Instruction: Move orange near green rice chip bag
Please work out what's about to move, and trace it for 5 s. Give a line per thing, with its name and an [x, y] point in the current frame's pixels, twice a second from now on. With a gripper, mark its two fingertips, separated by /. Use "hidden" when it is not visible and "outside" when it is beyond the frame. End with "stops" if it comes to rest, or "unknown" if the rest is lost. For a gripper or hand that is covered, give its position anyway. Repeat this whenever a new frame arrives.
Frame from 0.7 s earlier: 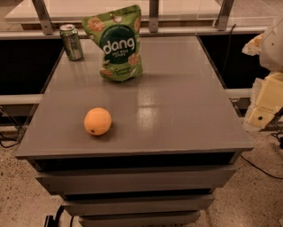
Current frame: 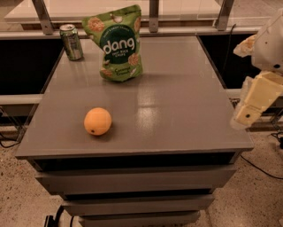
orange: [98, 121] [98, 121] [98, 121] [98, 121] [98, 121] [98, 121] [98, 121] [97, 122] [103, 118] [115, 106] [132, 80]
robot gripper: [237, 125]/[235, 52] [192, 121]/[201, 55] [153, 121]/[167, 58] [122, 126]/[139, 64] [103, 136]/[120, 71] [92, 144]/[110, 81] [87, 147]/[103, 92] [82, 143]/[94, 104] [90, 131]/[97, 106] [103, 114]/[110, 95] [120, 85]/[129, 71]

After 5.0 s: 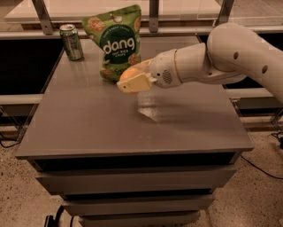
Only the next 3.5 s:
orange: [132, 80] [137, 77] [141, 74] [144, 74] [144, 78] stops
robot gripper: [120, 85]/[129, 71] [124, 81]/[133, 68] [129, 77]/[137, 66] [132, 77]/[140, 66] [132, 80]/[140, 69] [132, 84]/[141, 70] [131, 90]/[150, 68] [143, 91]/[166, 62]

